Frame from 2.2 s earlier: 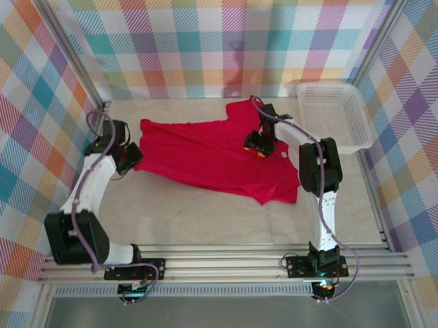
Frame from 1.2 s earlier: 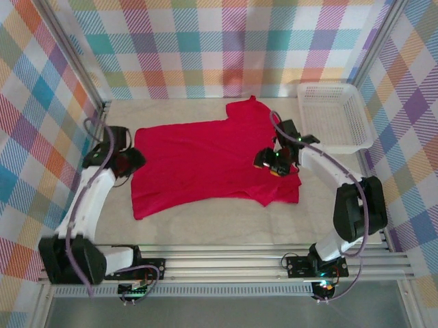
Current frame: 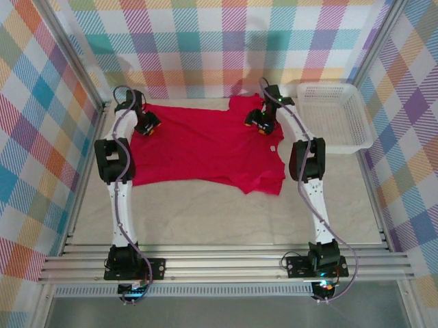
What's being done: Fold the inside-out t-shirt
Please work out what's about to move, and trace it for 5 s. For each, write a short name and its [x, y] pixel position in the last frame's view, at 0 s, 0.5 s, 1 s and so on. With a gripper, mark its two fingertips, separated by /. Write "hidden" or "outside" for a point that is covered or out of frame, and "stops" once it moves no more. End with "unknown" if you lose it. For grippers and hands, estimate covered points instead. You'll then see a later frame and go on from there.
red t-shirt: [210, 143] [209, 143] [209, 143] [209, 143] [209, 143] [211, 151] [214, 156] [214, 156] [214, 149] stops
robot's left gripper: [152, 131]/[157, 125] [140, 131]/[148, 123] [150, 161]/[157, 154] [150, 161]/[157, 153] [148, 160]/[155, 153] [142, 162]/[149, 154] [139, 164]/[147, 156] [142, 166]/[150, 158] [141, 150]/[149, 142] [134, 151]/[144, 142] [139, 181]/[147, 171]
robot's right gripper: [247, 124]/[259, 130] [266, 146]/[276, 151] [276, 173]/[286, 179] [278, 176]/[281, 178] [282, 178]/[282, 178] [283, 214]/[283, 214] [283, 224]/[285, 226] [270, 183]/[280, 191] [267, 143]/[276, 149] [267, 139]/[277, 145] [254, 178]/[265, 184]

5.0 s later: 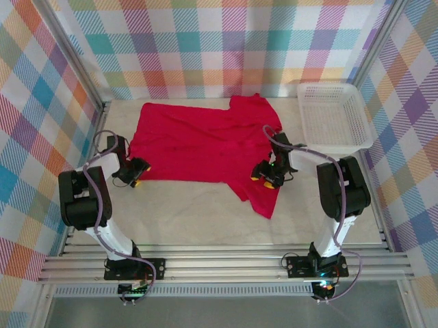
red t-shirt: [214, 147] [216, 155] [216, 155] [216, 155] [216, 155] [216, 155] [216, 155] [215, 139] [189, 119] [192, 138] [206, 166]
robot's left gripper: [139, 181]/[147, 170] [124, 191]/[131, 179] [120, 191]/[126, 181] [125, 196]/[127, 192] [123, 178]/[123, 178] [125, 177]/[125, 177] [124, 175]/[124, 175] [107, 131]/[107, 131] [56, 75]/[56, 75] [20, 70]/[20, 70] [102, 100]/[102, 100]
robot's right gripper: [254, 178]/[265, 184] [263, 195]/[275, 201] [262, 183]/[274, 189] [262, 187]/[275, 193] [272, 220]/[282, 223] [269, 229]/[279, 232] [276, 232]/[276, 232] [275, 148]/[275, 148] [323, 76]/[323, 76] [388, 76]/[388, 76] [294, 59]/[295, 59]

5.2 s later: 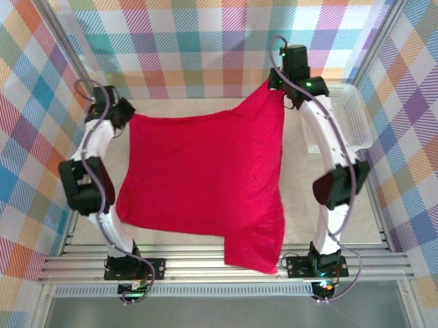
red t-shirt: [211, 178] [218, 176] [218, 175] [216, 177] [214, 184] [214, 187] [214, 187] [214, 186] [215, 186] [215, 185] [216, 181]
robot's left gripper: [129, 111]/[129, 111] [144, 122]/[144, 122] [134, 122]/[145, 112] [163, 159]/[173, 148] [149, 181]/[159, 168] [142, 167]/[153, 155] [129, 168]/[141, 154] [128, 166]/[140, 152] [127, 165]/[140, 151] [139, 159]/[152, 146] [154, 143]/[166, 132]
robot's right gripper: [280, 74]/[281, 74] [274, 105]/[274, 106] [265, 95]/[276, 100] [251, 160]/[261, 165] [257, 181]/[267, 186] [247, 140]/[256, 144] [249, 137]/[258, 141] [252, 139]/[253, 140] [243, 112]/[243, 112] [235, 119]/[247, 126] [248, 142]/[263, 150]

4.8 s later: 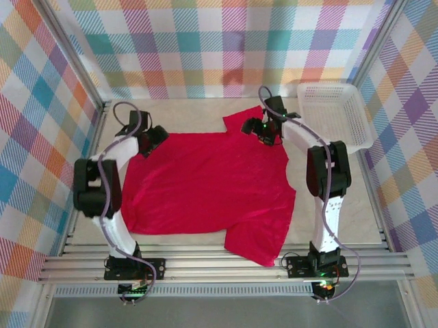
red t-shirt: [215, 184] [217, 175] [216, 166] [216, 165] [216, 165] [215, 164] [214, 166] [216, 167] [216, 167] [215, 150] [215, 150]
robot's left gripper: [150, 148]/[163, 136] [150, 130]/[162, 119] [149, 121]/[161, 111] [127, 169]/[141, 158] [128, 200]/[142, 192] [127, 196]/[127, 195] [108, 200]/[113, 198] [128, 185]/[138, 178] [144, 155]/[152, 150] [145, 131]/[152, 125] [125, 156]/[134, 151]
robot's right gripper: [245, 131]/[260, 139] [254, 127]/[267, 136] [251, 114]/[265, 123] [260, 148]/[277, 156] [257, 178]/[274, 184] [256, 191]/[273, 198] [262, 189]/[279, 197] [263, 183]/[281, 190] [256, 162]/[273, 170] [257, 145]/[273, 153] [257, 149]/[274, 157]

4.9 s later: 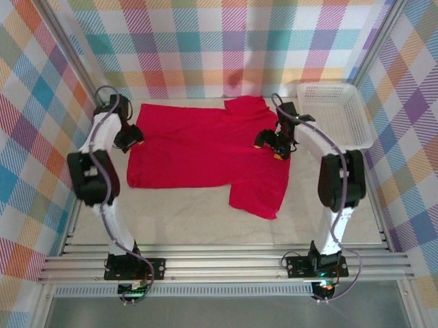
robot's left gripper: [130, 149]/[139, 144] [130, 189]/[138, 184] [134, 183]/[135, 182] [123, 179]/[123, 178] [129, 189]/[129, 189] [126, 188]/[126, 188] [119, 185]/[120, 185] [122, 167]/[122, 167] [125, 154]/[125, 154] [118, 151]/[131, 144] [154, 159]/[165, 150]
robot's right gripper: [257, 147]/[274, 155] [257, 176]/[273, 184] [257, 184]/[274, 191] [266, 198]/[280, 204] [264, 220]/[275, 224] [269, 221]/[269, 222] [279, 217]/[279, 217] [271, 162]/[271, 162] [268, 145]/[268, 145] [259, 139]/[266, 141] [247, 161]/[257, 165]

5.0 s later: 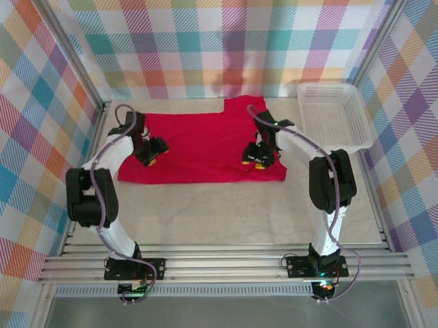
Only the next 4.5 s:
red t-shirt: [208, 145] [208, 145] [208, 145] [208, 145] [208, 145] [208, 145] [208, 145] [207, 146] [212, 165] [213, 171]
robot's left gripper: [155, 160]/[166, 151] [146, 170]/[157, 162] [143, 165]/[155, 156] [145, 159]/[156, 150] [152, 158]/[164, 150] [152, 159]/[164, 151] [151, 160]/[163, 152] [151, 164]/[162, 156] [150, 188]/[162, 178] [138, 124]/[150, 115]
robot's right gripper: [246, 162]/[256, 165] [240, 168]/[249, 171] [239, 154]/[240, 154] [224, 134]/[237, 136] [243, 148]/[259, 151] [240, 148]/[255, 151] [234, 133]/[249, 137] [240, 154]/[256, 158] [253, 181]/[269, 186] [248, 125]/[265, 129]

